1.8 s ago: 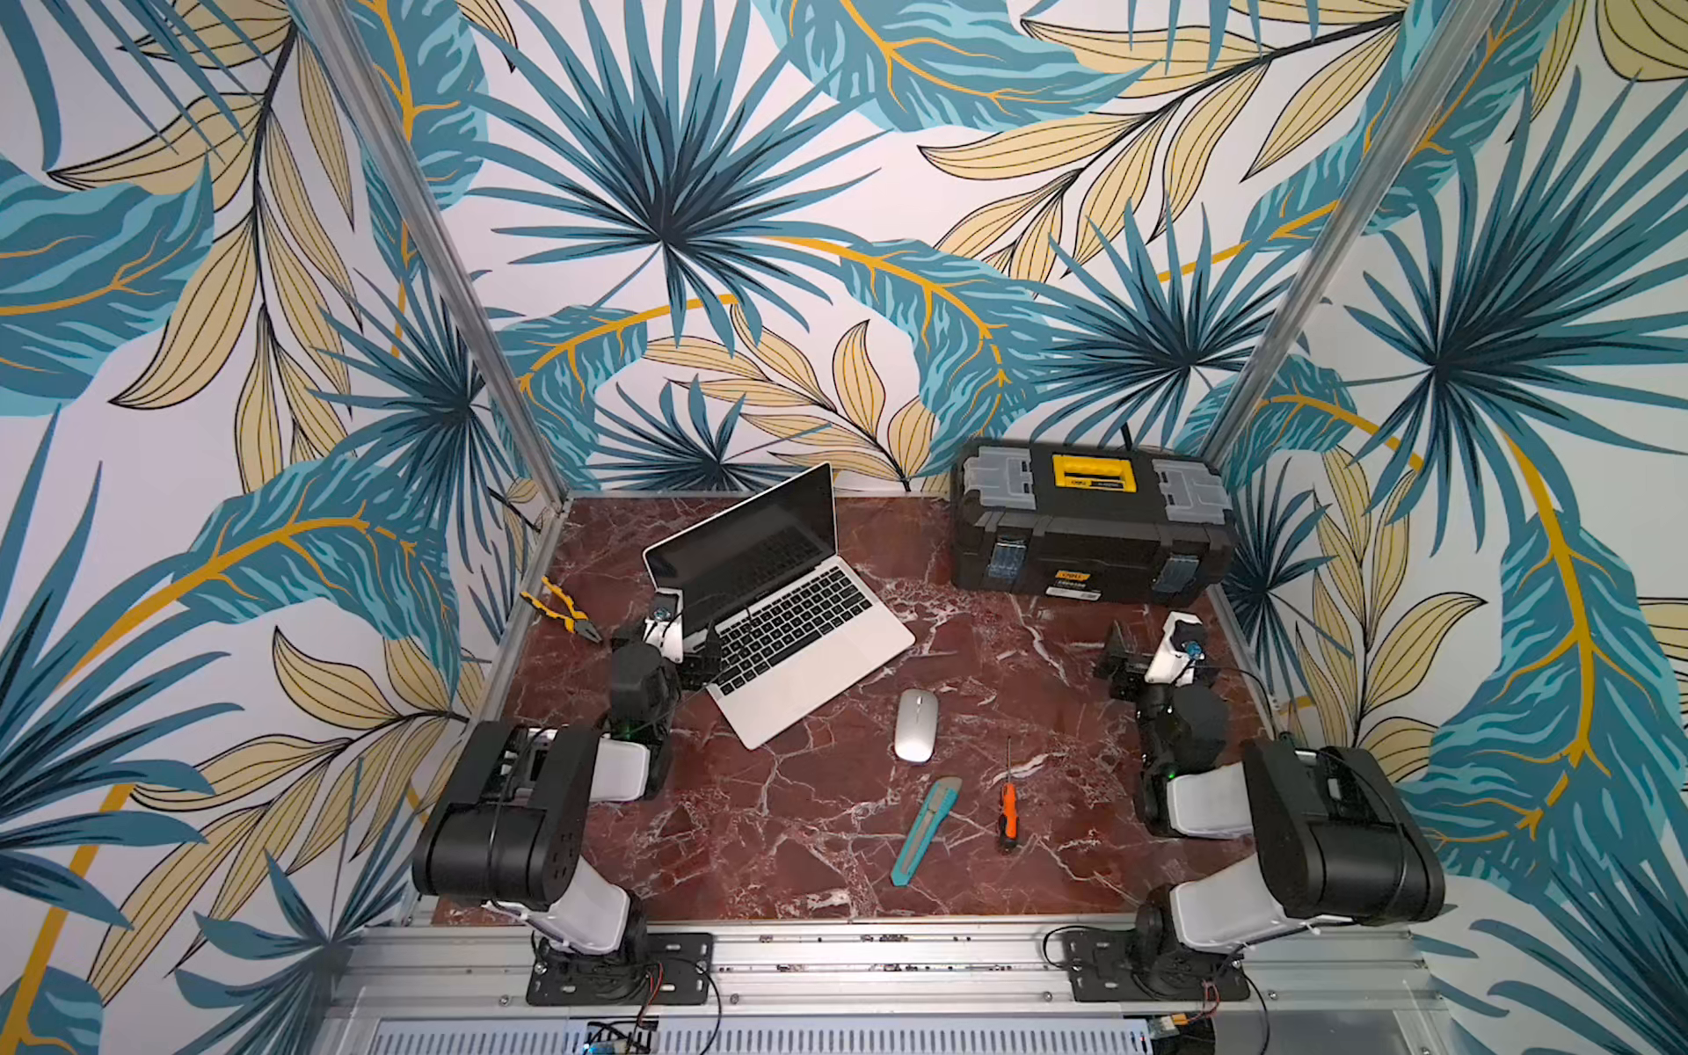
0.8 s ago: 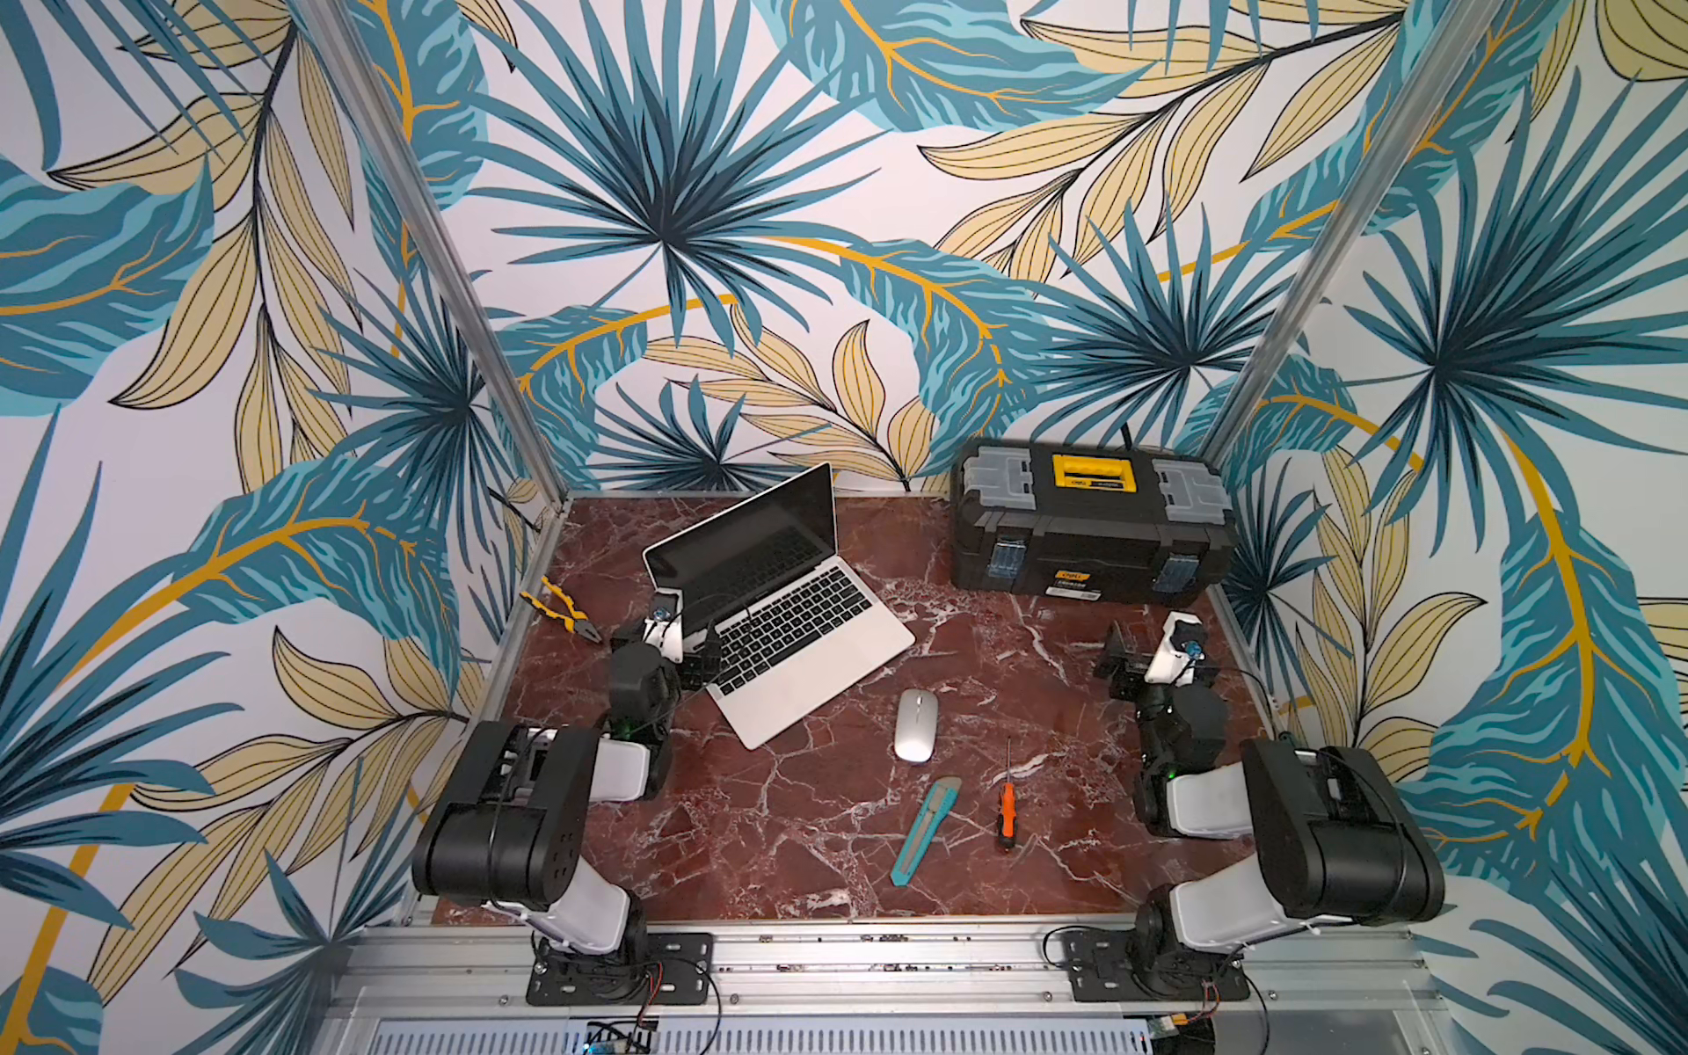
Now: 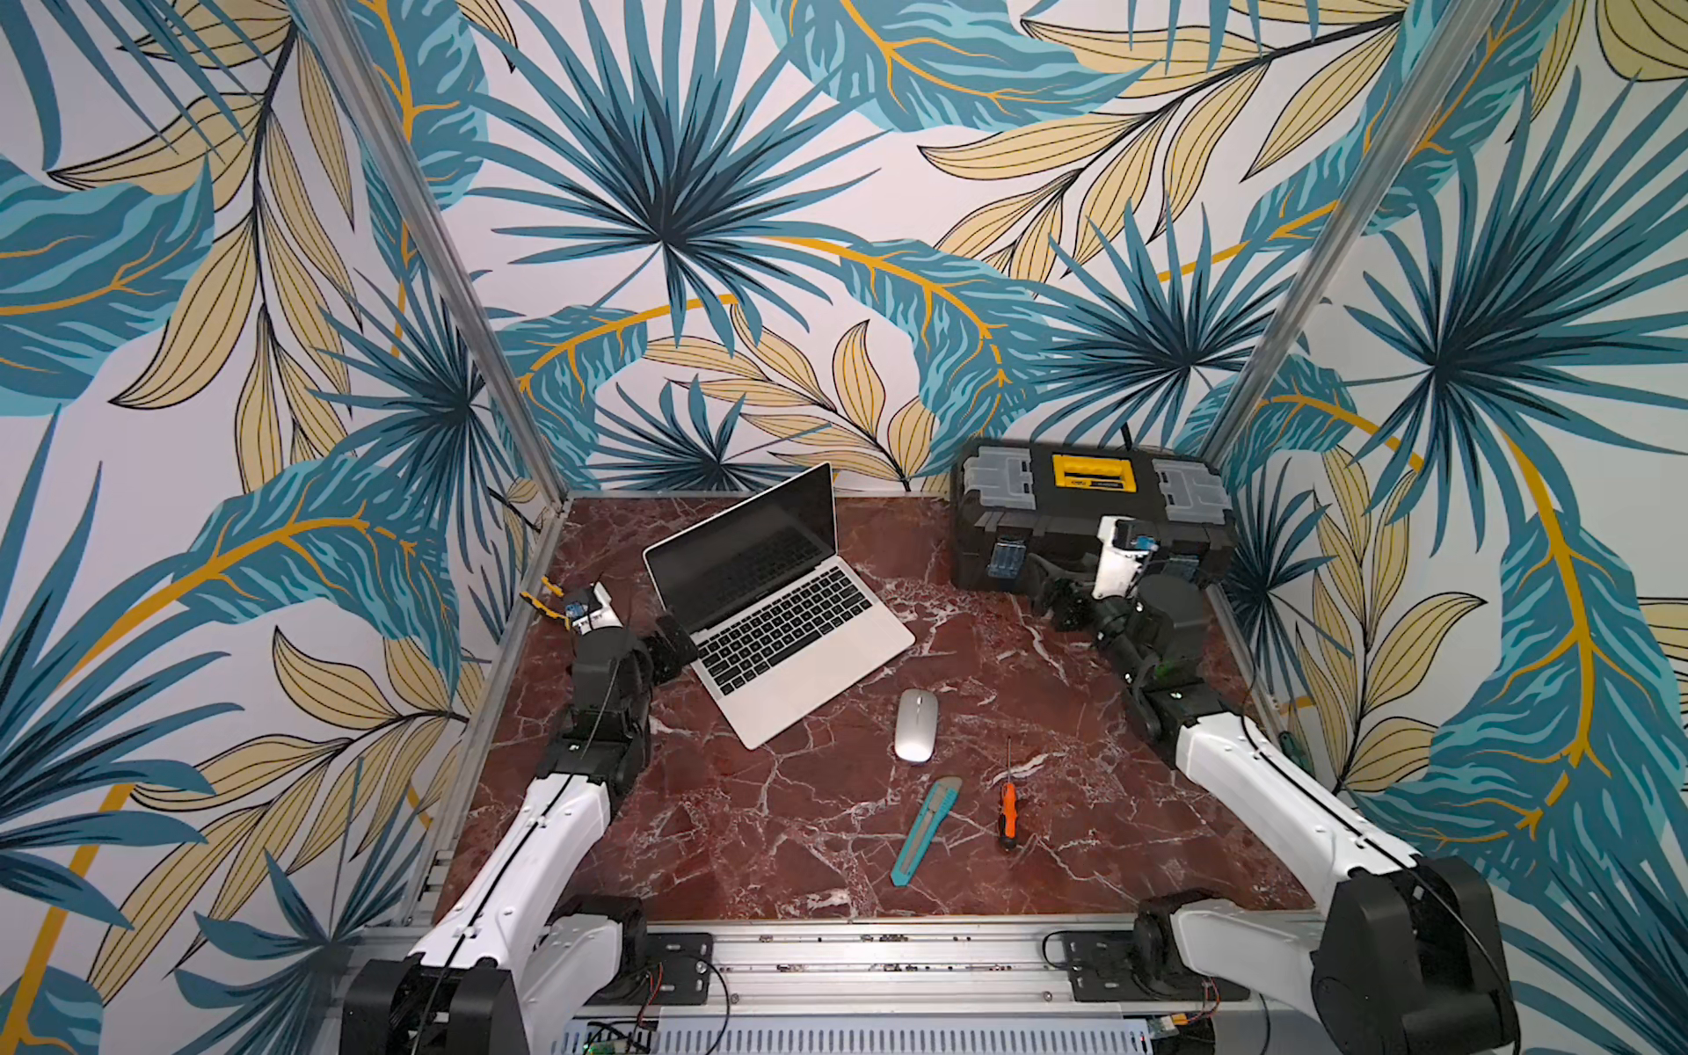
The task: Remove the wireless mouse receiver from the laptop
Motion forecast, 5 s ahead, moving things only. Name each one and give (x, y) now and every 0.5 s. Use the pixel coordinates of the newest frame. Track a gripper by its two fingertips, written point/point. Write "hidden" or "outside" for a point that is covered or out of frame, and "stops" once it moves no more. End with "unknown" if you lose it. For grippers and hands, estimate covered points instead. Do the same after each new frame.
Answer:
silver wireless mouse: (915, 725) (915, 725) (915, 725) (915, 725) (915, 725) (915, 725) (917, 725) (916, 727) (919, 702) (895, 586) (911, 586)
robot's left gripper: (611, 641)/(672, 610) (657, 711)/(713, 679) (674, 733)/(725, 702) (681, 738)/(726, 711) (749, 705)/(800, 695) (875, 696)/(930, 706) (886, 702)/(940, 714) (895, 715)/(938, 725) (899, 701)/(936, 711) (882, 539)/(921, 548) (918, 576)/(937, 593)
robot's right gripper: (1034, 557)/(1088, 558) (889, 600)/(933, 597) (858, 588)/(900, 590) (866, 605)/(907, 607) (905, 619)/(950, 627) (976, 641)/(1026, 655) (1008, 649)/(1058, 669) (1009, 659)/(1058, 678) (1002, 654)/(1049, 671) (974, 644)/(1000, 626) (930, 693)/(932, 643)

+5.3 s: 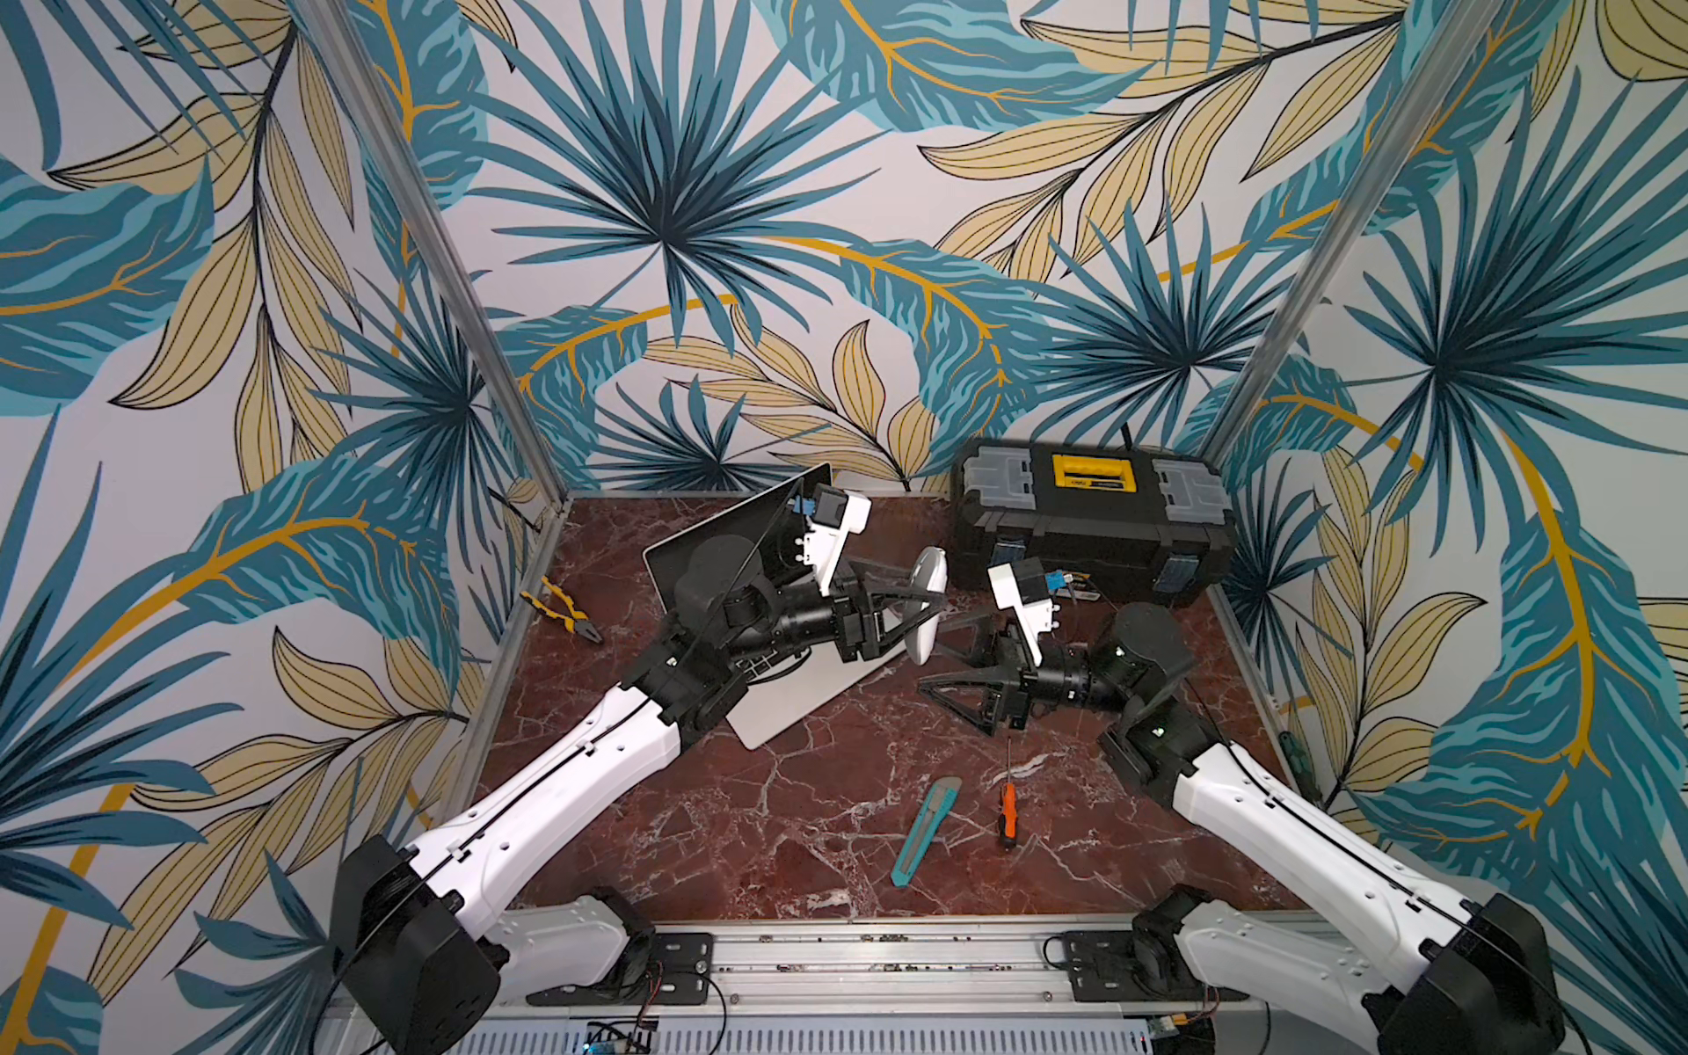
silver wireless mouse: (926, 604) (928, 609) (926, 612) (909, 649) (866, 727) (873, 755) (894, 764) (919, 772) (936, 778) stops
robot's left gripper: (922, 580)/(939, 598) (926, 595)/(940, 614) (920, 605)/(939, 632) (785, 596)/(833, 603) (692, 694)/(752, 671) (678, 711)/(738, 683) (686, 729)/(746, 702) (698, 735)/(756, 709) (706, 735)/(762, 710) (701, 738)/(759, 712) (691, 735)/(745, 706)
robot's right gripper: (919, 685)/(918, 637) (910, 666)/(908, 632) (906, 661)/(906, 634) (894, 684)/(917, 666) (875, 760)/(896, 726) (895, 789)/(906, 750) (901, 797)/(909, 756) (947, 806)/(956, 764) (954, 804)/(963, 760) (928, 754)/(946, 702) (889, 621)/(929, 602)

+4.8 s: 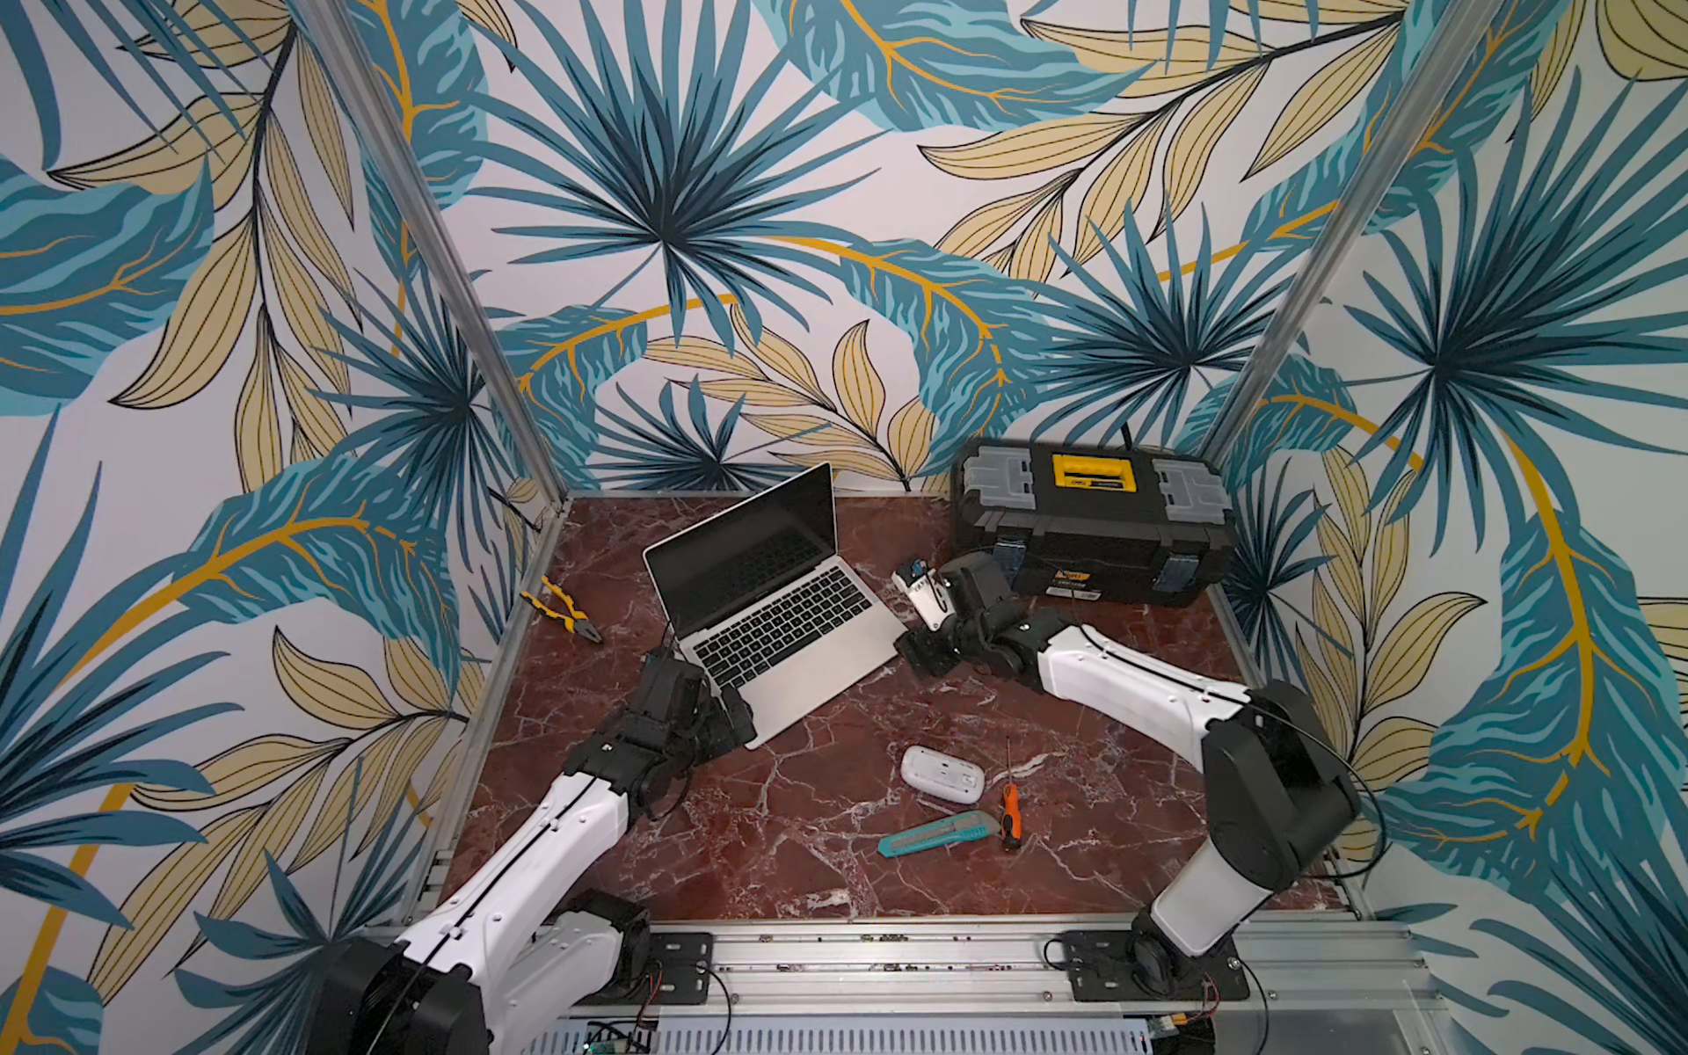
silver laptop: (775, 609) (775, 609) (774, 611) (770, 617) (775, 632) (786, 646) stops
small USB mouse receiver: (847, 562) (847, 562) (847, 565) (857, 583) (878, 622) (891, 646) stops
robot's left gripper: (691, 740)/(748, 711) (695, 733)/(745, 706) (710, 741)/(754, 718) (706, 722)/(744, 702) (675, 724)/(716, 705) (678, 722)/(719, 703) (685, 730)/(732, 709) (683, 734)/(732, 714) (665, 740)/(707, 726) stops
robot's right gripper: (899, 647)/(937, 617) (877, 600)/(915, 592) (872, 619)/(906, 615) (866, 661)/(897, 657) (847, 722)/(881, 716) (850, 757)/(887, 750) (857, 753)/(898, 740) (883, 688)/(919, 673) (899, 659)/(928, 626) (922, 662)/(948, 627) (932, 682)/(941, 648)

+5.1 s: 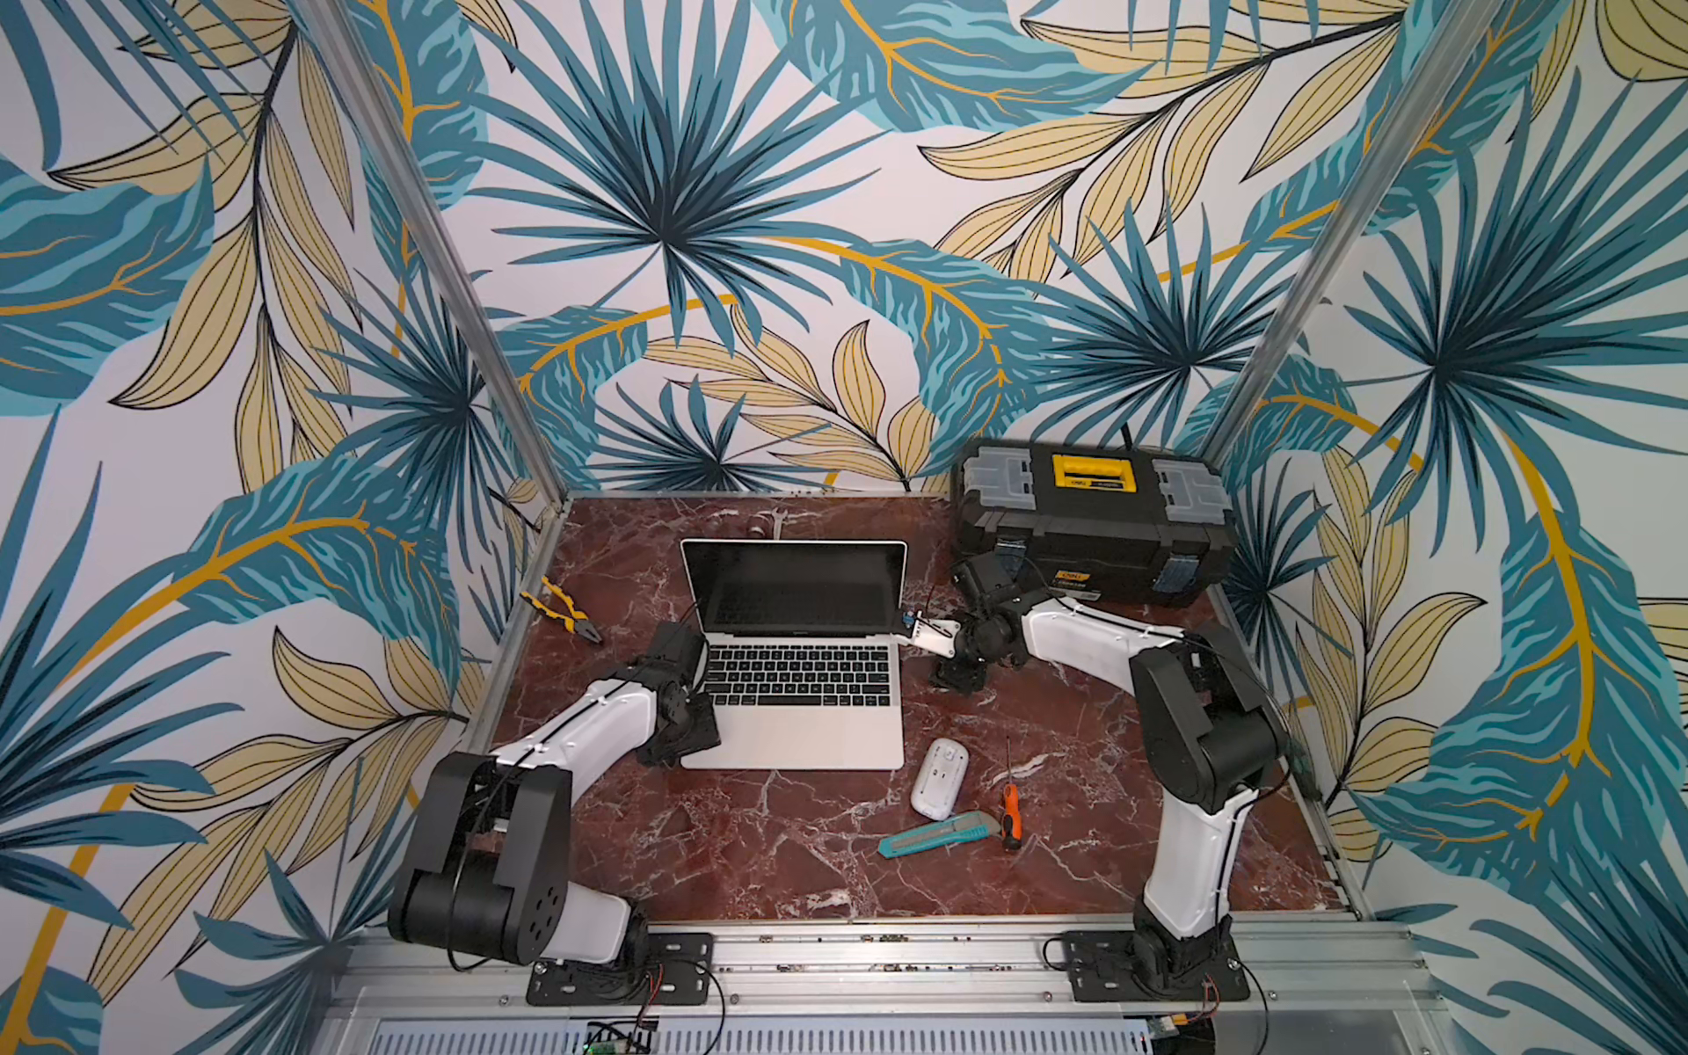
small USB mouse receiver: (899, 646) (899, 646) (899, 646) (899, 646) (904, 648) (926, 649) (944, 646) (965, 654) (979, 657) stops
robot's left gripper: (672, 748)/(707, 736) (673, 747)/(708, 735) (673, 746)/(708, 735) (673, 746)/(708, 734) (673, 746)/(709, 733) (673, 746)/(709, 733) (663, 750)/(707, 734) (811, 732)/(861, 744) (913, 759)/(968, 783) (915, 779)/(963, 804) (910, 782)/(949, 804)
robot's right gripper: (931, 682)/(939, 649) (917, 669)/(918, 645) (904, 672)/(905, 651) (902, 670)/(902, 659) (903, 667)/(903, 659) (925, 664)/(925, 657) (943, 658)/(946, 650) (968, 658)/(973, 652) (979, 659)/(986, 653) stops

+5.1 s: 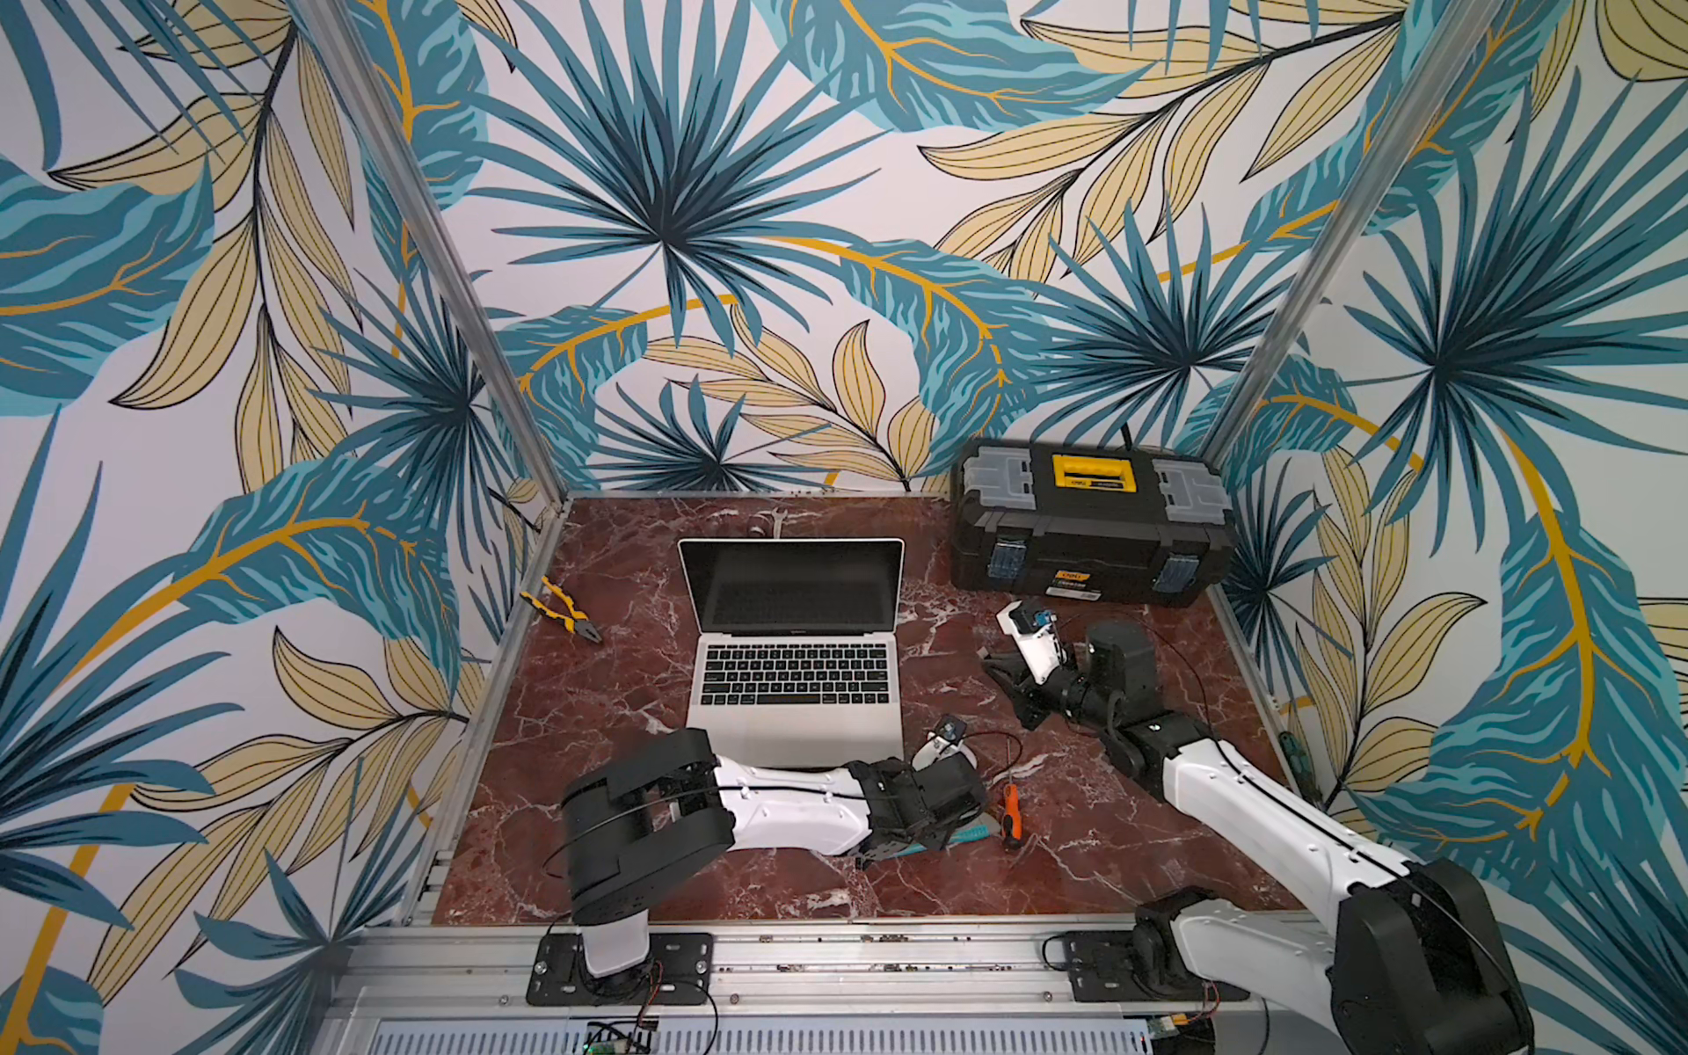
silver wireless mouse: hidden (936, 781) (936, 786) (936, 786) (936, 789) (936, 789) (919, 800) (905, 810) stops
small USB mouse receiver: (984, 662) (979, 665) (973, 667) (973, 667) (973, 667) (971, 670) (966, 674) (960, 683) (944, 730) (943, 780) (942, 789)
robot's left gripper: (909, 782)/(947, 805) (903, 798)/(933, 825) (885, 804)/(911, 834) (896, 793)/(924, 833) (902, 788)/(928, 832) (907, 781)/(933, 823) (906, 787)/(927, 823) (880, 807)/(899, 845) stops
robot's right gripper: (985, 664)/(991, 658) (981, 666)/(987, 660) (978, 671)/(983, 665) (977, 671)/(982, 665) (976, 673)/(981, 667) (975, 674)/(981, 669) (973, 677)/(978, 672) (961, 672)/(966, 665) (946, 732)/(947, 723) (945, 782)/(944, 772) (943, 789)/(942, 779)

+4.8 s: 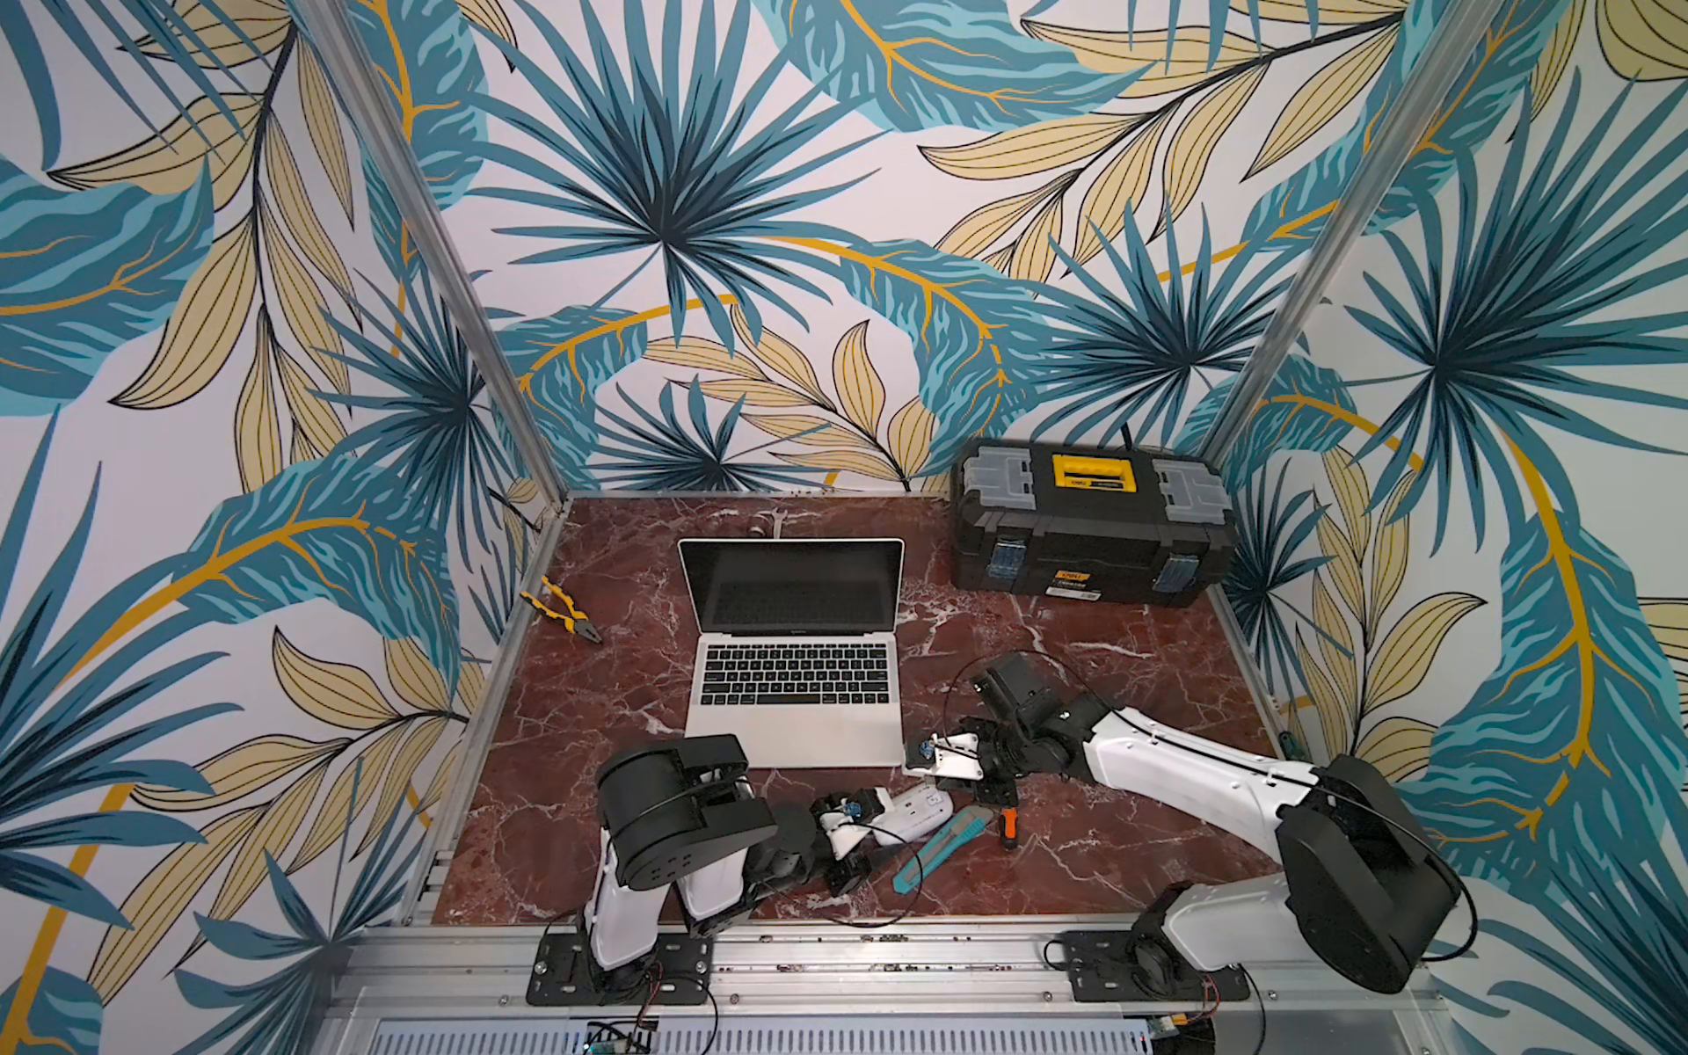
robot's right gripper: (942, 786)/(940, 776) (945, 797)/(943, 787) (944, 807)/(941, 796) (947, 809)/(943, 790) (944, 799)/(940, 767) (942, 718)/(968, 692) (946, 780)/(972, 771) (941, 797)/(967, 788) stops

